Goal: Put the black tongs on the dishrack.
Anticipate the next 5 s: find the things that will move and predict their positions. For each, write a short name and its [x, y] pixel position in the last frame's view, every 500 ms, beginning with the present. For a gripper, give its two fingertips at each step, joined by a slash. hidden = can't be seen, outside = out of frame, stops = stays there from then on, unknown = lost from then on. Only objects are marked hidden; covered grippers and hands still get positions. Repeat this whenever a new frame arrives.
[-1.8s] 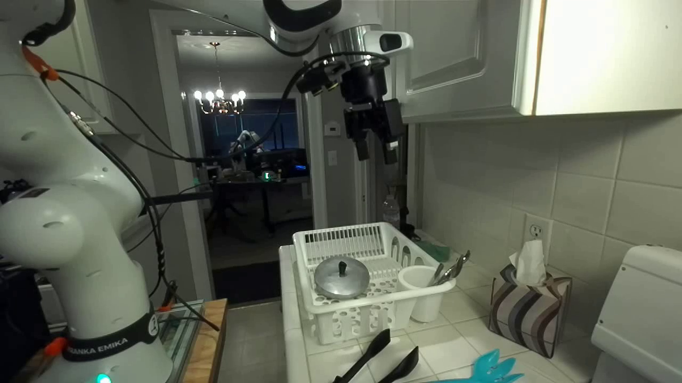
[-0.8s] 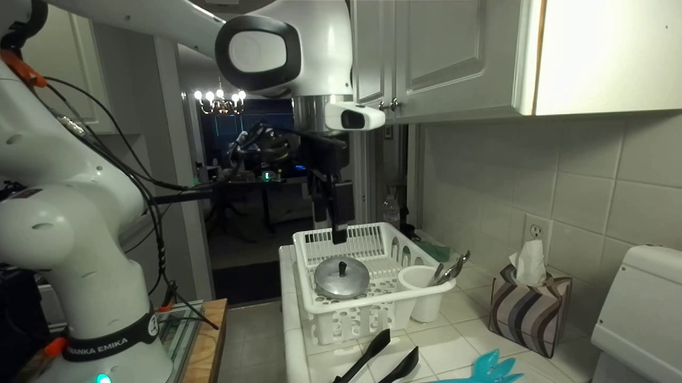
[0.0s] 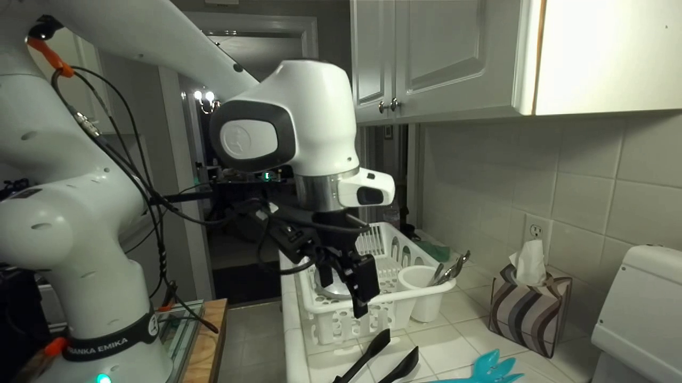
gripper: [360, 315]/[329, 288] [359, 356]/[323, 325] [359, 382]/[327, 347] outside/[327, 351] outside/[321, 356] outside/[318, 369] outside/[321, 382] outside outside outside outside

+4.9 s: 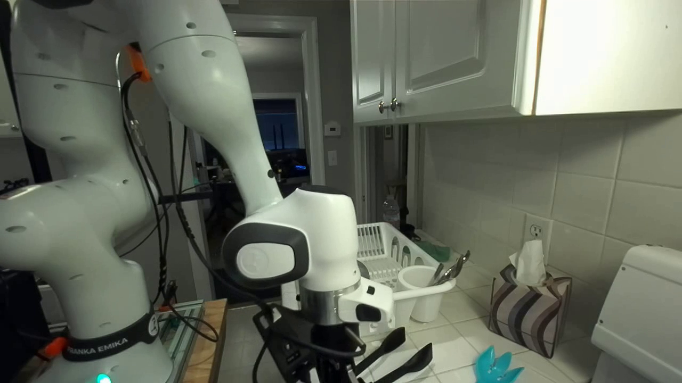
black tongs: [379, 368] [360, 359] [341, 351] [323, 341] [322, 313] [321, 285] [320, 262] [321, 270] [322, 279] [326, 286] [336, 289]
gripper: outside outside outside/[326, 382] [326, 370]/[319, 363] [320, 325]/[313, 318] [322, 289]/[317, 283] [303, 272]/[299, 266] [302, 274]/[298, 269] [306, 283]/[302, 279] [307, 294]/[304, 290] [319, 295]/[316, 291]

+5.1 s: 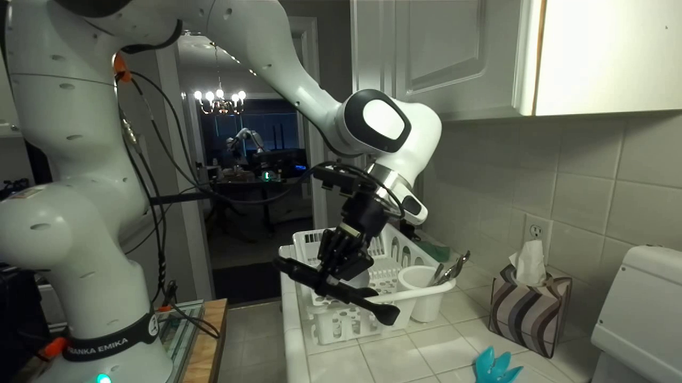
black tongs: [337, 289] [334, 299] [331, 309] [328, 318] [328, 318] [328, 318] [328, 318] [329, 318] [332, 317] [337, 315] [341, 313]
gripper: [320, 295]/[317, 292] [322, 302]/[318, 298] [343, 310]/[332, 300] [364, 298]/[341, 280] [340, 286]/[318, 268] [317, 291]/[294, 271] [301, 297]/[278, 277] [293, 306]/[273, 291] [285, 306]/[278, 302] [287, 303]/[287, 302] [303, 304]/[288, 295]

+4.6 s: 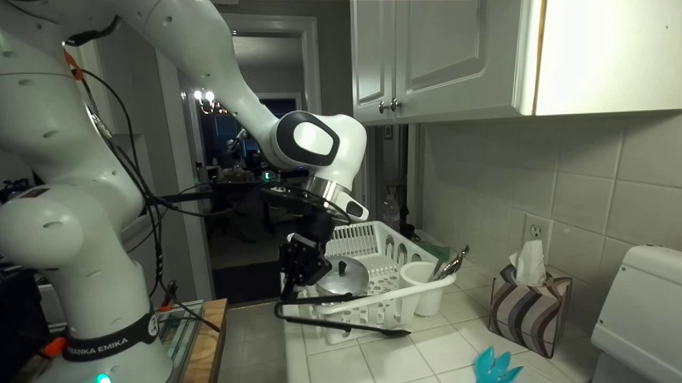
black tongs: [338, 315] [342, 313] [342, 313] [346, 313] [350, 313] [355, 309] [359, 304] stops
gripper: [289, 303]/[287, 302] [306, 304]/[288, 293] [324, 303]/[295, 287] [322, 307]/[299, 295] [317, 308]/[309, 304] [340, 291]/[335, 289] [350, 293]/[339, 289] [368, 287]/[340, 279] [371, 263]/[343, 250] [366, 247]/[340, 234] [355, 230]/[332, 218]

